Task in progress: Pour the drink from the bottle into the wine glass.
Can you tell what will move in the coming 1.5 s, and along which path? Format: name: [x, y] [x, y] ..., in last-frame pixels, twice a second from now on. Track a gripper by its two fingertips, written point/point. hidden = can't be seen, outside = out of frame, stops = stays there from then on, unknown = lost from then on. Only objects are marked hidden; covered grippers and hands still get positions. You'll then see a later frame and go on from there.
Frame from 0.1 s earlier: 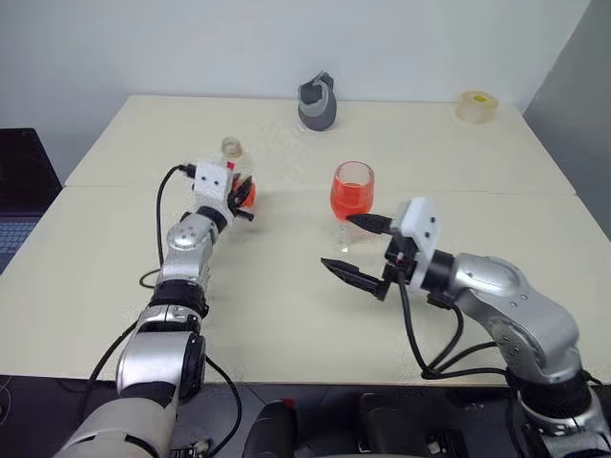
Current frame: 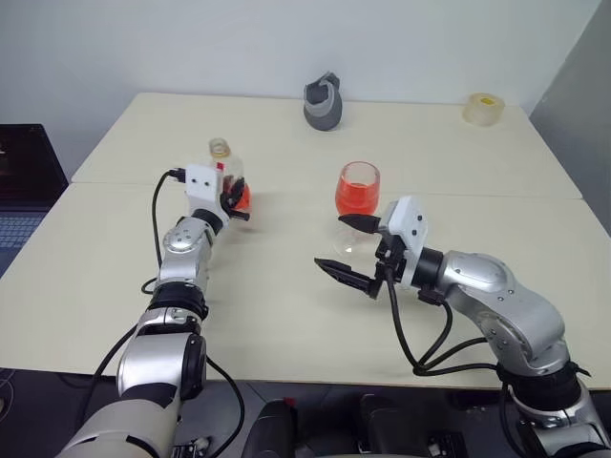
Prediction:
clear bottle with red drink: [229, 177] [220, 190] stops
left gripper: [211, 172]/[243, 177] [202, 185]/[234, 189] [189, 206]/[236, 210] [180, 223]/[224, 227]
right gripper: [314, 259]/[338, 218] [305, 265]/[327, 223] [322, 270]/[346, 232] [346, 274]/[374, 242]

